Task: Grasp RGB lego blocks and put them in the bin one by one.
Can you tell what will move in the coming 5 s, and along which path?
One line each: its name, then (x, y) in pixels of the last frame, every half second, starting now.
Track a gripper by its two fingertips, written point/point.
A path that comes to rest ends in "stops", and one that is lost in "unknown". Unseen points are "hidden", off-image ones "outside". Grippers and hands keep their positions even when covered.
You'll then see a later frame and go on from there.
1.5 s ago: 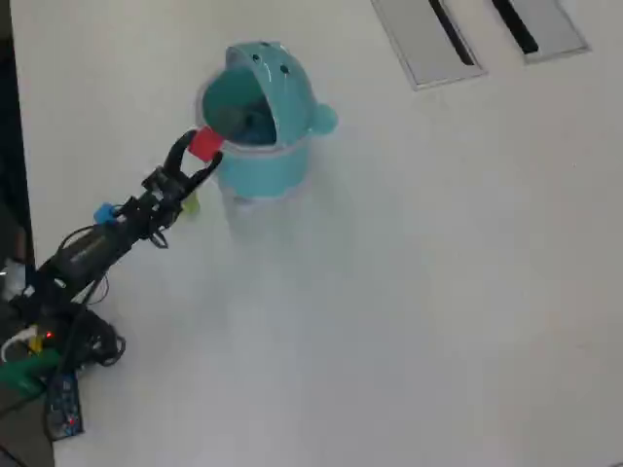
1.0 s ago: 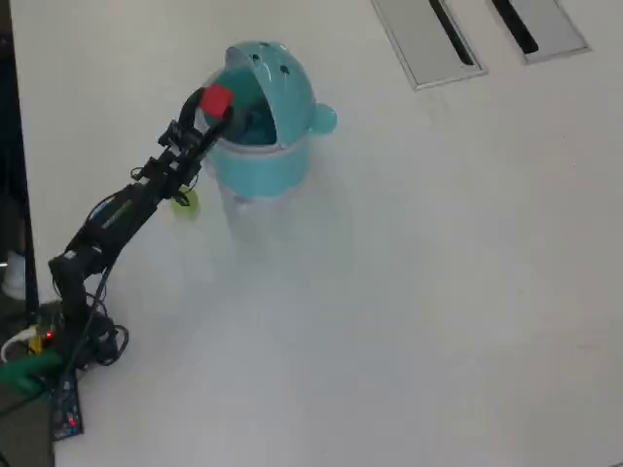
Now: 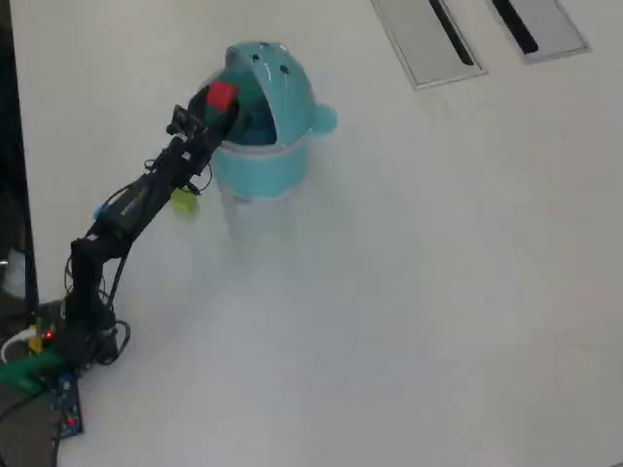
red lego block: (222, 95) (239, 120) (256, 144) (259, 149) stops
gripper: (216, 85)/(230, 92) (207, 85)/(229, 95) (191, 113)/(213, 124) (166, 135)/(188, 145) (150, 165)/(172, 172) (147, 179)/(168, 183) (153, 193)/(174, 196) (159, 199)/(179, 203) (169, 189)/(187, 193) (179, 186)/(197, 190) (181, 188)/(199, 191)

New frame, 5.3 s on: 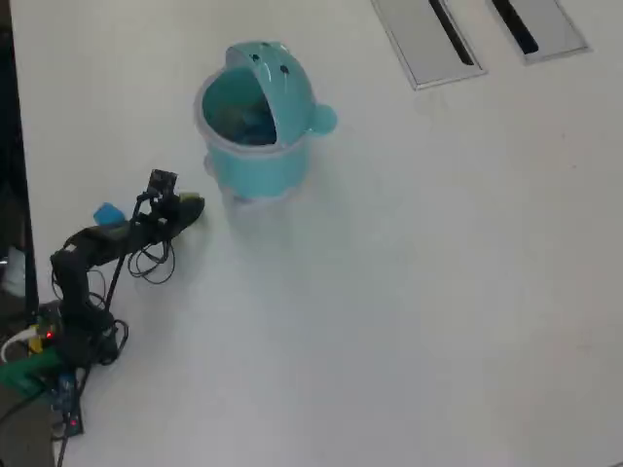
green lego block: (189, 205) (183, 199) (174, 182) (161, 141) (163, 107) (184, 101) (205, 96) (231, 123) (242, 142) stops
gripper: (178, 194)/(196, 197) (181, 199)/(194, 201) (168, 182)/(182, 184) (157, 134)/(172, 139) (156, 77)/(173, 84) (190, 67)/(206, 75) (204, 71)/(219, 79) (203, 72)/(222, 80) (176, 93)/(196, 100) (134, 136)/(156, 142) (97, 161)/(121, 163)

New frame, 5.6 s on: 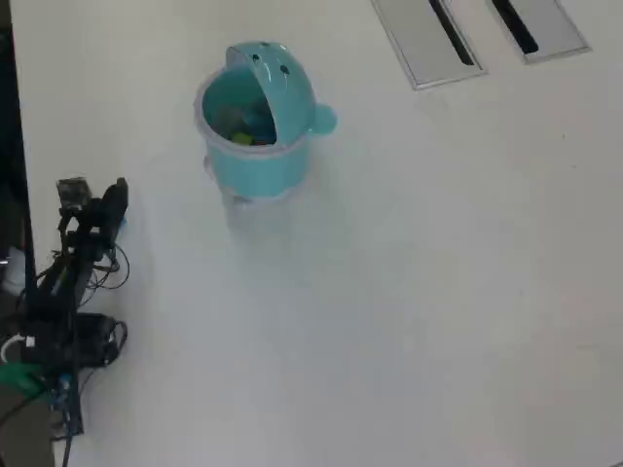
blue lego block: (109, 217) (109, 217) hidden hidden (107, 214) (107, 214) (108, 199) (121, 140) (153, 99) (196, 84) hidden
gripper: (93, 183)/(115, 179) (89, 208)/(110, 200) (93, 221)/(112, 211) (97, 218)/(116, 208) (101, 219)/(119, 209) (103, 213)/(117, 208) (100, 196)/(116, 194) (109, 139)/(125, 141) (142, 89)/(159, 95) (184, 68)/(200, 76) (221, 75)/(240, 86)

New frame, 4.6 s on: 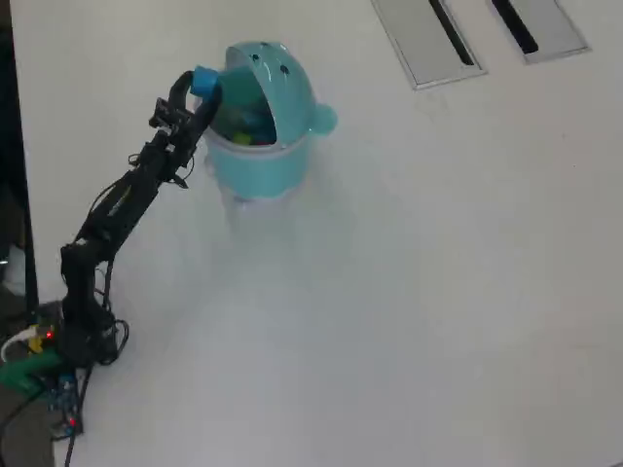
blue lego block: (204, 82) hidden (249, 121) stops
gripper: (195, 69)/(211, 77) (221, 76)/(241, 87) (212, 89)/(232, 100) (193, 98)/(213, 110) (173, 112)/(195, 126) (174, 141)/(196, 160) (175, 163)/(195, 184) (182, 195)/(200, 215) (183, 217)/(198, 236) (182, 239)/(196, 257) (189, 257)/(202, 275)

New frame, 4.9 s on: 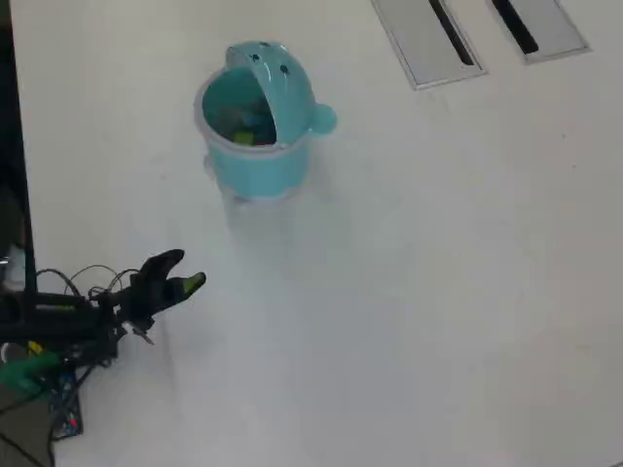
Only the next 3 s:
gripper: (187, 252)/(200, 269) (206, 276)/(209, 292) (210, 301)/(200, 317) (205, 308)/(193, 322) stops

